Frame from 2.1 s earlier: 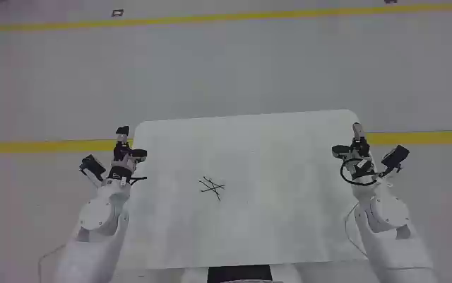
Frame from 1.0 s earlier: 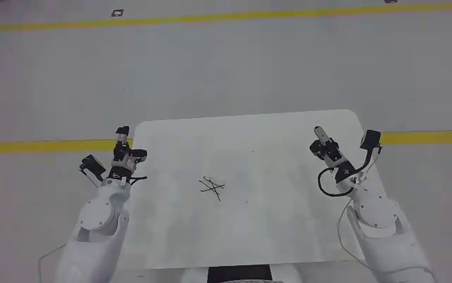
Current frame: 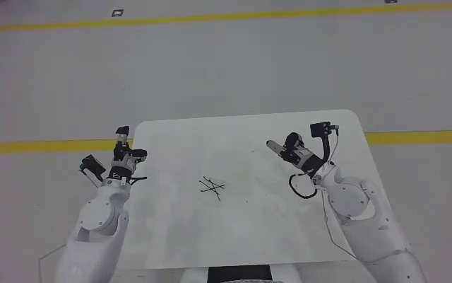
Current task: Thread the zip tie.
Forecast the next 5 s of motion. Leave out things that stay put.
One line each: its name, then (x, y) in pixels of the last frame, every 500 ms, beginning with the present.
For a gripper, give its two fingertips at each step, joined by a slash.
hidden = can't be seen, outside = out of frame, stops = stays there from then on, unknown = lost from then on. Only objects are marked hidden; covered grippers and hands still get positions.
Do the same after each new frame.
robot's right gripper: (264, 144)/(286, 138) (254, 152)/(279, 138) (241, 169)/(268, 147) (228, 173)/(252, 145) (213, 184)/(234, 150) (207, 195)/(224, 159) (202, 207)/(216, 171) (197, 218)/(211, 184) (195, 216)/(209, 187) (192, 213)/(210, 182) (191, 214)/(209, 182)

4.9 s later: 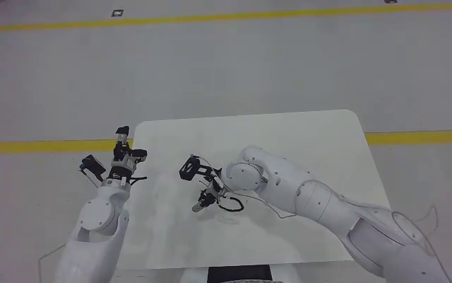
robot's right gripper: (191, 213)/(209, 182) (190, 213)/(209, 182) (192, 210)/(212, 181) (195, 201)/(205, 185) (200, 193)/(204, 188) (201, 190)/(204, 186) (202, 189)/(205, 186) (202, 189)/(203, 187) (201, 188)/(204, 184) (202, 187)/(203, 187) (200, 185)/(201, 185)

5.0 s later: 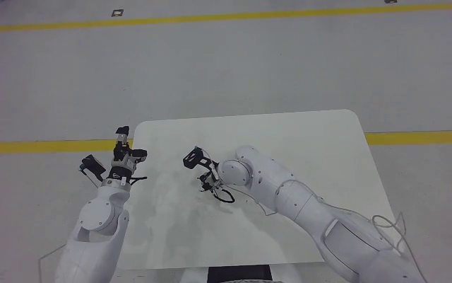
black zip tie: (207, 185) (204, 185) (200, 178) (198, 162) (199, 149) (199, 145) (199, 144) (196, 143) (189, 135) stops
robot's left gripper: (138, 150)/(121, 126) (138, 150)/(121, 126) (138, 150)/(121, 126) (138, 150)/(121, 126) (138, 149)/(122, 125) (133, 144)/(136, 133) (133, 144)/(136, 133) (134, 142)/(143, 134) (137, 143)/(161, 145) (139, 144)/(165, 148) (148, 145)/(179, 158)
robot's right gripper: (200, 185)/(201, 185) (196, 184)/(197, 184) (194, 183)/(195, 183) (193, 154)/(193, 153) (194, 149)/(194, 149) (196, 140)/(196, 140) (196, 140)/(196, 140) (195, 139)/(195, 140) (185, 129)/(185, 129) stops

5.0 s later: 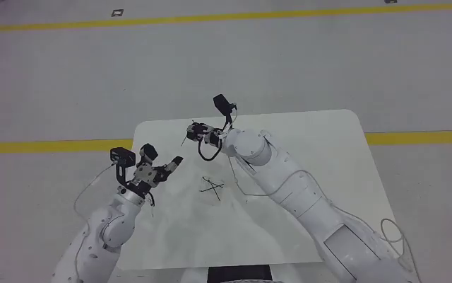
black zip tie: (187, 133) (184, 132) (183, 134) (183, 136) (182, 137) (180, 140) stops
robot's left gripper: (148, 145)/(179, 158) (153, 143)/(184, 157) (155, 140)/(186, 154) (159, 139)/(190, 154) (164, 139)/(186, 149) (177, 144)/(177, 144) (177, 145)/(180, 146) (178, 147)/(178, 147) (177, 146)/(180, 148) (178, 147)/(179, 147) (175, 145)/(182, 148)
robot's right gripper: (185, 129)/(185, 129) (182, 128)/(183, 129) (181, 129)/(182, 130) (181, 132)/(181, 132) (181, 133)/(181, 133) (178, 135)/(178, 136) (178, 137)/(178, 138) stops

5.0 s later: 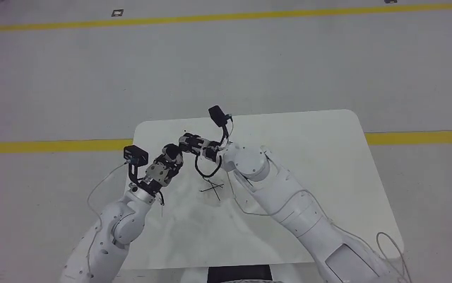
black zip tie: (179, 143) (179, 143) (179, 144) (174, 144) (172, 150) (170, 158) (169, 165) (173, 169) (175, 172) stops
robot's left gripper: (175, 145)/(182, 148) (178, 146)/(178, 146) (176, 147)/(177, 147) (170, 147)/(171, 147) (170, 152)/(170, 152) (167, 166)/(167, 166) (167, 166)/(167, 166) (172, 170)/(172, 170) (170, 177)/(170, 177) stops
robot's right gripper: (177, 140)/(177, 140) (176, 140)/(176, 140) (171, 133)/(184, 143) (180, 126)/(198, 144) (180, 126)/(198, 144) (180, 126)/(198, 144) (180, 126)/(198, 144) (180, 126)/(198, 144) (180, 126)/(198, 144) (200, 138)/(215, 156) (202, 154)/(210, 175)

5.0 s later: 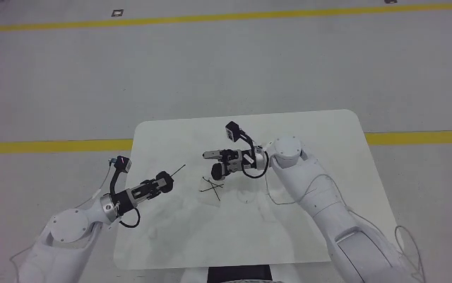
black zip tie: (173, 175) (175, 185) (176, 185) (176, 185) (176, 185) (176, 185) (177, 184) (178, 181) (178, 174) stops
robot's left gripper: (170, 177)/(170, 177) (172, 187)/(172, 187) (171, 188)/(171, 188) (171, 188)/(171, 188) (171, 188)/(171, 188) (171, 188)/(171, 188) (171, 188)/(171, 188) (171, 192)/(166, 186) (172, 190)/(162, 179) (173, 182)/(154, 168) (179, 184)/(154, 165)
robot's right gripper: (202, 154)/(210, 175) (204, 156)/(206, 181) (195, 159)/(196, 189) (199, 155)/(192, 189) (189, 162)/(185, 186) (184, 172)/(183, 180) (183, 177)/(183, 178) (183, 171)/(183, 171) (185, 165)/(185, 165) (184, 168)/(184, 169) (183, 169)/(183, 169)

